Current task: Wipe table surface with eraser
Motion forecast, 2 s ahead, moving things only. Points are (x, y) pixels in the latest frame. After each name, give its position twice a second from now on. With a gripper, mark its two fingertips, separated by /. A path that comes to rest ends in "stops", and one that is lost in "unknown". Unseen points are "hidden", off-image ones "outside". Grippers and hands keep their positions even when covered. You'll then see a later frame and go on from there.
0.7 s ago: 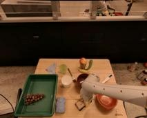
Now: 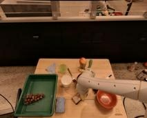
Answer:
small rectangular eraser: (77, 98) (74, 102) (74, 106) (78, 107) (79, 105)
robot's right gripper: (79, 94)/(78, 93) (75, 96)/(74, 95) (75, 102)/(74, 101) (80, 103)/(79, 102) (81, 98)/(80, 97)

